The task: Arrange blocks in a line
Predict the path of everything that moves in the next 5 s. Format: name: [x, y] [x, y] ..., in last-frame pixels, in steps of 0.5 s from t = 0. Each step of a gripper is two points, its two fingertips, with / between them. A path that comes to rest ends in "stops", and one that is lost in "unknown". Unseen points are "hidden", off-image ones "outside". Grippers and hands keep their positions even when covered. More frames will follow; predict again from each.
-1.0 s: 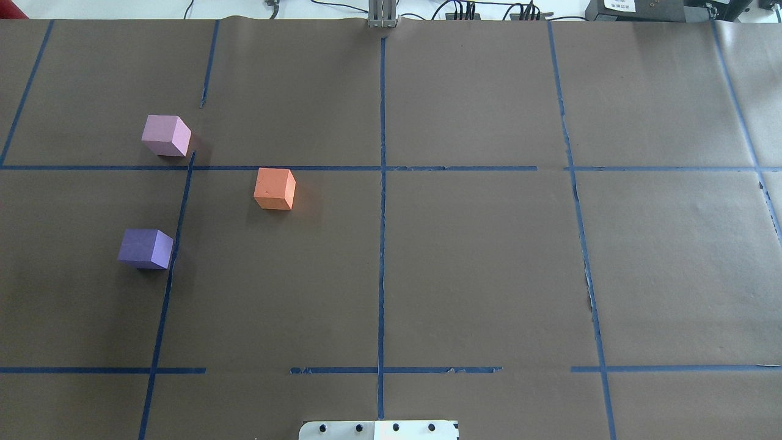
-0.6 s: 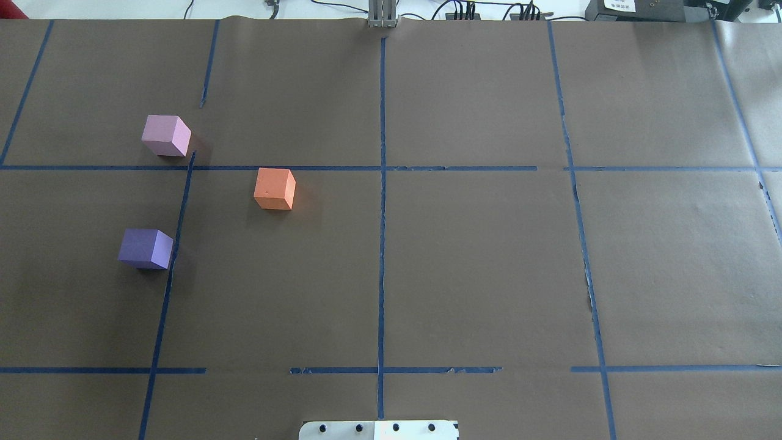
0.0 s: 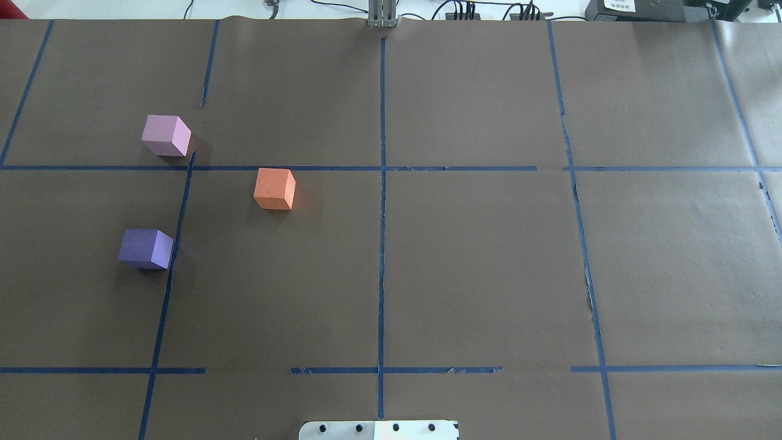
orange block: [275, 188] [275, 188] [275, 188] [275, 188] [275, 188] [272, 186] [197, 171] [153, 178] stops
robot's left gripper: outside [100, 112]/[142, 120] [212, 145]/[258, 147] [248, 166]/[292, 166] [254, 185]/[296, 186] [260, 190]/[288, 191] [182, 172]/[209, 172] [143, 180]/[171, 181] [136, 177]/[177, 179] [93, 140]/[139, 141] outside

